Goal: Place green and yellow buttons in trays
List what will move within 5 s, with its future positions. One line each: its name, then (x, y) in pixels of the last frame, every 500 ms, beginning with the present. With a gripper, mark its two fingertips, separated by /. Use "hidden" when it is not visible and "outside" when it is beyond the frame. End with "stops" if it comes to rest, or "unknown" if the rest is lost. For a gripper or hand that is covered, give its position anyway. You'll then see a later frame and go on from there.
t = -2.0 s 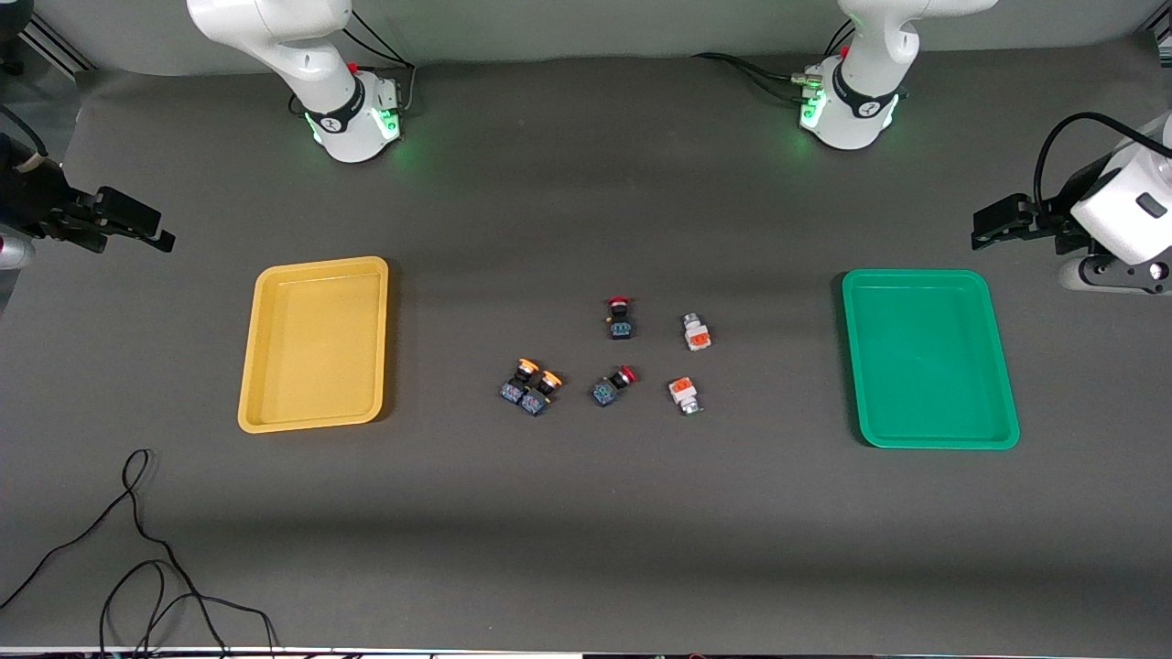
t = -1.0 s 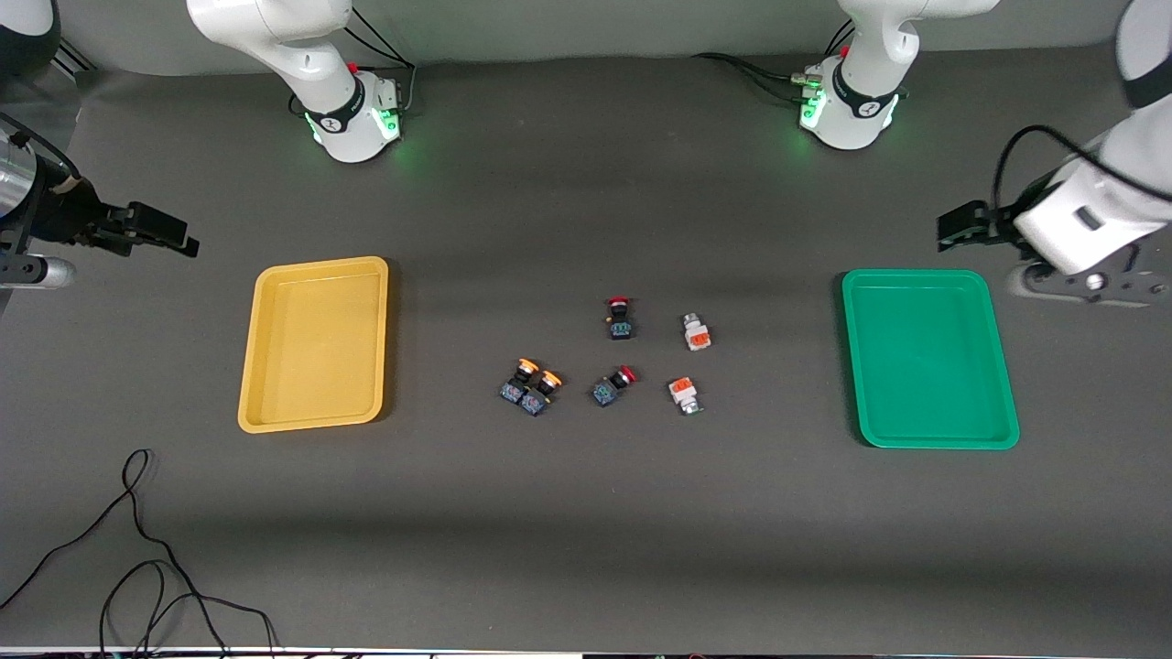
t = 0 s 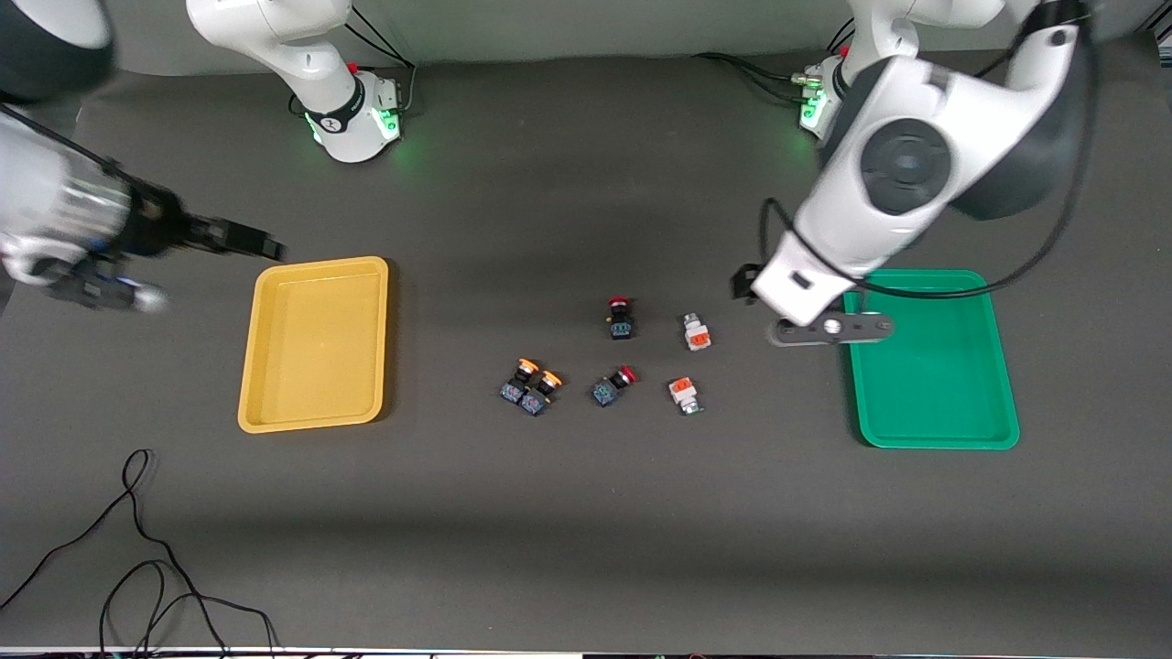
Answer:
yellow-capped black button: (520, 381) (520, 381) (520, 381) (520, 381) (514, 378) (509, 389) (505, 403) (501, 404) (470, 402) (438, 399) (403, 396)
white and orange button: (696, 331) hidden hidden hidden hidden (692, 338) (826, 300) (940, 323) (924, 337) (908, 352) (894, 364)
robot's left gripper: (754, 298)/(820, 294) (680, 311)/(740, 301) (682, 329)/(733, 319) (678, 341)/(724, 330) (688, 343)/(708, 337) (695, 339)/(716, 332) (820, 315)/(846, 310) (930, 342)/(956, 341) (884, 369)/(905, 368) (887, 374)/(932, 373) (915, 373)/(977, 372)
robot's right gripper: (223, 246)/(276, 252) (406, 326)/(453, 343) (464, 370)/(504, 389) (511, 364)/(548, 381) (506, 371)/(535, 386) (507, 380)/(515, 384) (468, 402)/(469, 402) (484, 386)/(507, 400) (481, 388)/(512, 406) (483, 400)/(497, 409) (384, 380)/(399, 391)

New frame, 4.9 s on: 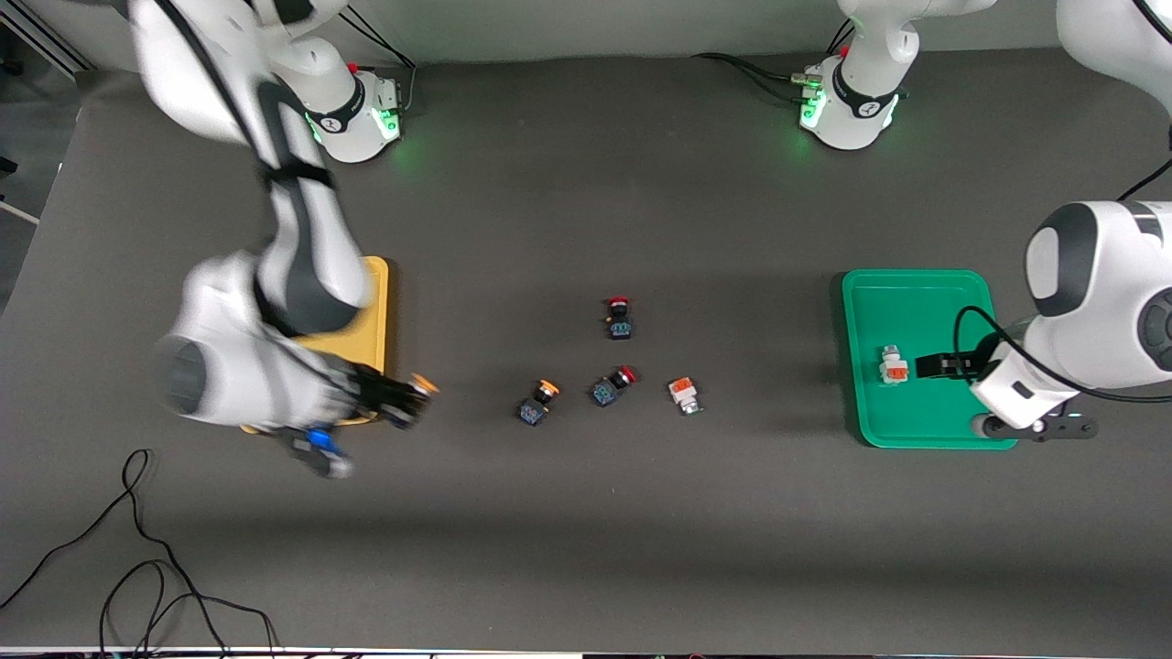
yellow-capped black button: (410, 397) (342, 382) (275, 366) (288, 369) hidden (291, 370) (291, 370) (291, 370) hidden (291, 370) (291, 370)
yellow-capped black button: (537, 403) (537, 403) (537, 403) (537, 403) (537, 403) (537, 403) (531, 404) (477, 403) (365, 386) (335, 358) (339, 361)
white and orange button: (685, 395) hidden hidden hidden (681, 405) (756, 381) (884, 367) (974, 368) (964, 377) (947, 373) (947, 373)
robot's left gripper: (923, 372)/(985, 371) (770, 379)/(830, 373) (674, 398)/(721, 380) (665, 406)/(706, 386) (678, 401)/(697, 392) (751, 385)/(773, 377) (825, 359)/(851, 355) (988, 363)/(1014, 363) (941, 373)/(963, 374) (942, 370)/(991, 375) (1024, 320)/(1091, 328)
robot's right gripper: (404, 390)/(419, 401) (264, 333)/(281, 341) (273, 358)/(289, 362) (270, 365)/(302, 369) (388, 397)/(432, 415) (493, 402)/(532, 426) (524, 393)/(555, 411) (486, 407)/(503, 420) (340, 376)/(360, 387) (331, 347)/(350, 352) (292, 348)/(327, 355)

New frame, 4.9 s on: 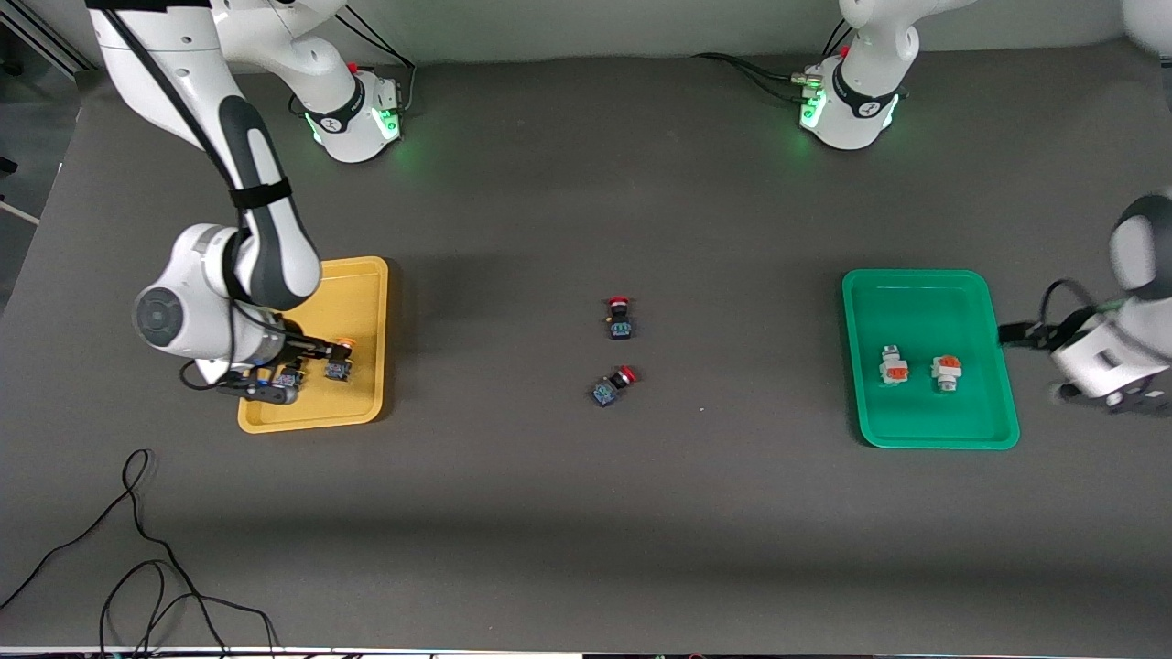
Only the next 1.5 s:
robot's left gripper: (1006, 339)/(1070, 347) (1053, 269)/(1127, 279) (984, 245)/(1063, 256) (977, 231)/(1057, 241)
robot's right gripper: (310, 348)/(339, 354) (232, 346)/(278, 356) (201, 336)/(253, 341) (148, 277)/(210, 276)

